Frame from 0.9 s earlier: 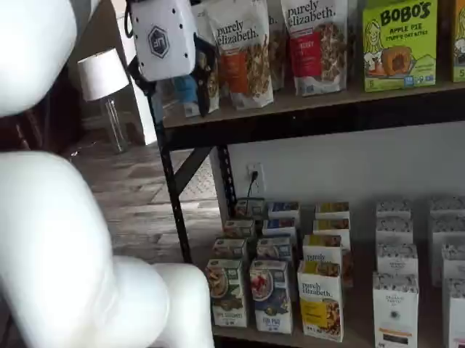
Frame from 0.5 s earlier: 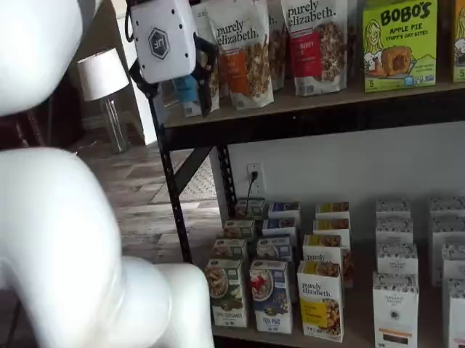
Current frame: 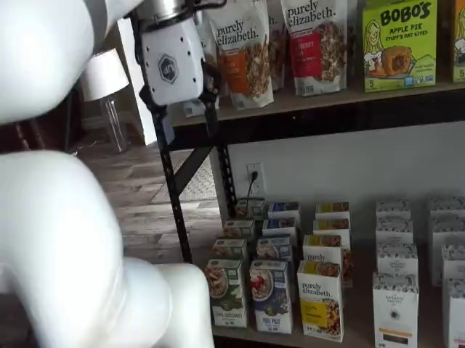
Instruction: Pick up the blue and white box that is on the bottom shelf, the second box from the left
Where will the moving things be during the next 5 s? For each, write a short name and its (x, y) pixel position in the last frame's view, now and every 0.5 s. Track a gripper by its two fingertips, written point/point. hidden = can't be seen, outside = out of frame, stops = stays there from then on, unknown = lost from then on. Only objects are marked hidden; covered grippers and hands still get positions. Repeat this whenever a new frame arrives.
gripper: (172, 140)/(212, 133) (188, 174)/(226, 171) (203, 206)/(239, 204) (207, 232)/(241, 232) (208, 250)/(241, 250) (208, 264)/(239, 264) (218, 266)/(248, 265) (224, 272)/(253, 271) (224, 280)/(252, 280) (228, 280)/(255, 279) (236, 275)/(263, 274)

